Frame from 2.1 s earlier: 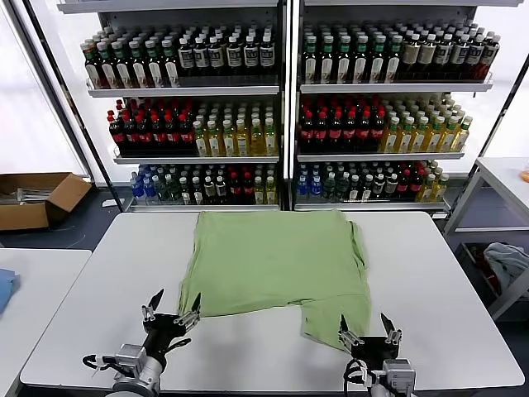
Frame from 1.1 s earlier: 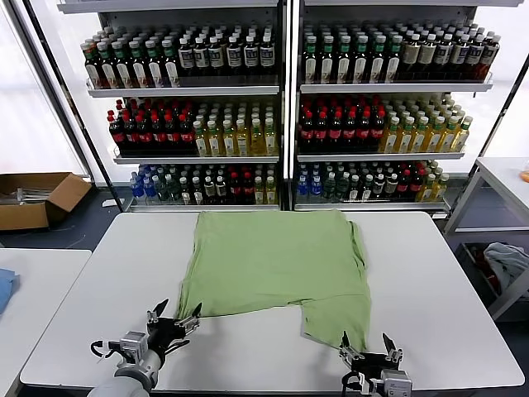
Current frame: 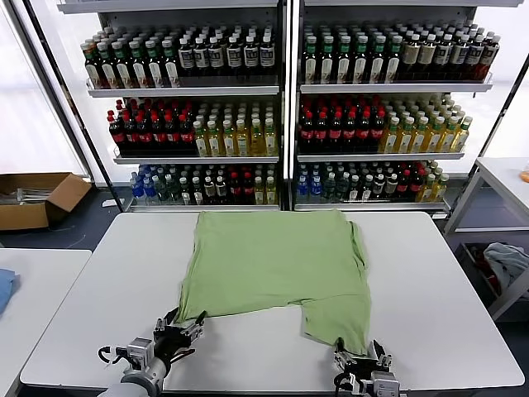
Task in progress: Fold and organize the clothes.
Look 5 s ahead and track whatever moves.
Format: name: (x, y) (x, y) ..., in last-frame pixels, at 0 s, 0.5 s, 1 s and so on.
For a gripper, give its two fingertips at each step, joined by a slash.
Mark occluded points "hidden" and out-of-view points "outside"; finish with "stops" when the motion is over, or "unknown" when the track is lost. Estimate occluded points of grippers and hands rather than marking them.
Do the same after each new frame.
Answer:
light green shirt: (279, 266) (279, 267) (277, 268) (276, 260) (275, 251) (274, 245) stops
robot's left gripper: (180, 310)/(204, 313) (187, 311)/(193, 312) (187, 300)/(189, 301) (189, 282)/(191, 282) (194, 266)/(196, 266) (197, 253)/(199, 253) (194, 248)/(201, 248) (179, 252)/(201, 253) (176, 256)/(204, 258) (175, 258)/(203, 260) (173, 265)/(201, 265)
robot's right gripper: (371, 342)/(342, 340) (359, 343)/(352, 342) (358, 325)/(355, 325) (359, 292)/(357, 292) (358, 257)/(356, 257) (351, 236)/(349, 236) (344, 232)/(335, 231) (354, 241)/(327, 237) (373, 259)/(342, 254) (380, 269)/(348, 263) (379, 272)/(349, 266)

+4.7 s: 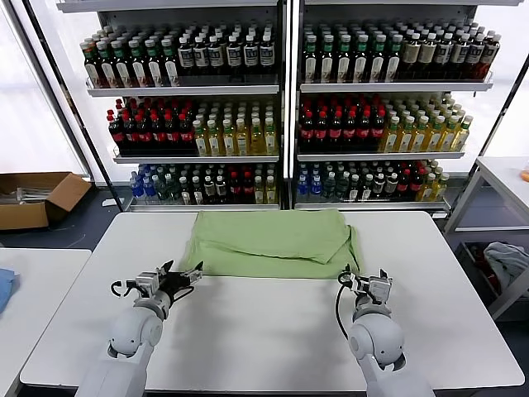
light green shirt: (274, 244) (274, 244) (275, 245) (275, 246) (273, 254) (277, 275) (278, 293) stops
robot's left gripper: (174, 262)/(202, 262) (173, 265)/(200, 265) (183, 269)/(195, 269) (189, 272)/(190, 272) (186, 278)/(187, 278) (176, 301)/(178, 301) (173, 331)/(175, 331) (165, 328)/(184, 330) (139, 272)/(177, 276) (162, 241)/(194, 247) (181, 231)/(208, 236)
robot's right gripper: (381, 271)/(349, 265) (374, 272)/(348, 267) (364, 275)/(356, 273) (356, 278)/(354, 278) (359, 282)/(357, 282) (368, 315)/(365, 314) (373, 338)/(369, 337) (399, 328)/(371, 323) (423, 266)/(384, 264) (386, 221)/(355, 230) (360, 205)/(333, 210)

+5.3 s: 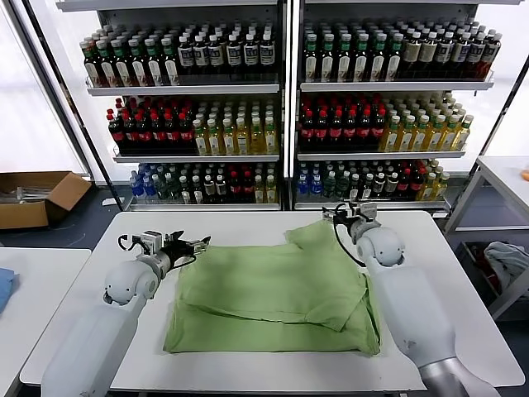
light green shirt: (278, 296) (278, 296) (278, 296) (278, 296) (278, 296) (277, 296) (277, 295) (276, 294) (275, 300) (275, 310) (275, 315)
robot's left gripper: (184, 232)/(210, 238) (184, 238)/(209, 243) (184, 243)/(209, 247) (185, 245)/(210, 249) (194, 251)/(205, 253) (200, 251)/(202, 251) (199, 240)/(200, 240) (196, 242)/(197, 242) (192, 253)/(193, 254) (188, 273)/(189, 274) (193, 291)/(195, 291)
robot's right gripper: (347, 205)/(321, 208) (332, 213)/(308, 215) (333, 218)/(309, 219) (335, 224)/(310, 226) (330, 228)/(316, 229) (326, 231)/(324, 231) (329, 219)/(327, 219) (339, 216)/(337, 216) (348, 236)/(346, 236) (354, 267)/(352, 267) (358, 291)/(356, 291)

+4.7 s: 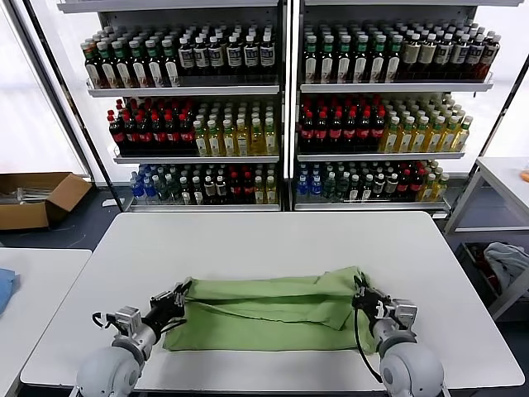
light green shirt: (275, 314) (276, 316) (276, 317) (276, 317) (276, 317) (276, 317) (275, 317) (237, 313) (159, 307) (133, 304) (149, 304)
robot's left gripper: (189, 282)/(191, 282) (194, 293)/(195, 293) (179, 290)/(194, 292) (164, 292)/(195, 294) (168, 297)/(198, 295) (171, 303)/(197, 301) (182, 305)/(190, 304) (160, 300)/(162, 300) (46, 276)/(49, 276) (68, 272)/(70, 272) (143, 281)/(145, 282)
robot's right gripper: (357, 280)/(355, 279) (358, 296)/(356, 296) (369, 301)/(357, 301) (397, 281)/(363, 278) (397, 274)/(361, 271) (393, 272)/(356, 269) (394, 268)/(357, 265) (392, 264)/(356, 261) (388, 263)/(352, 260) (393, 268)/(357, 264) (400, 276)/(363, 272)

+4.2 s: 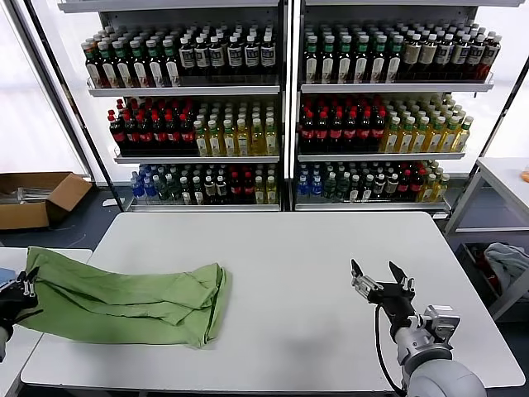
light green shirt: (124, 304) (140, 304) (155, 305) (171, 305) (179, 306) (188, 307) (191, 308) stops
robot's left gripper: (33, 267)/(36, 267) (100, 277)/(103, 277) (163, 283)/(165, 283) (190, 283)/(192, 284) (203, 280)/(205, 280) (223, 290)/(227, 290) (242, 299)/(263, 299) (177, 265)/(206, 262) (141, 271)/(172, 270) (138, 289)/(167, 288) (142, 296)/(168, 294)
robot's right gripper: (389, 264)/(353, 261) (396, 272)/(359, 268) (402, 280)/(365, 275) (399, 287)/(362, 282) (395, 291)/(359, 286) (393, 292)/(357, 288) (392, 291)/(356, 287) (382, 287)/(347, 284) stops

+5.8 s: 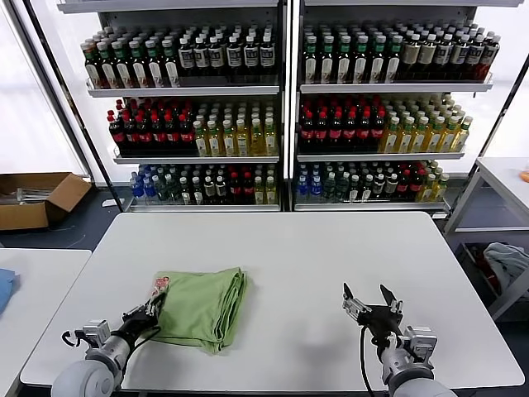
light green shirt: (196, 308) (131, 300) (76, 289) (72, 285) (154, 284) (194, 289) (216, 300) (216, 300) (220, 300) (225, 300) (227, 299)
robot's left gripper: (162, 296)/(164, 296) (100, 290)/(102, 290) (18, 256)/(21, 256) (56, 257)/(59, 257) (180, 260)/(182, 261) (225, 271)/(231, 273) (224, 263)/(249, 269) (177, 262)/(211, 267) (156, 263)/(190, 267) stops
robot's right gripper: (380, 287)/(345, 284) (378, 282)/(343, 280) (376, 282)/(341, 280) (379, 289)/(345, 287) (384, 293)/(349, 290) (379, 295)/(344, 293) (358, 299)/(326, 296) (305, 293)/(277, 285) (271, 295)/(249, 286) (257, 299)/(250, 297) (290, 288)/(288, 288)

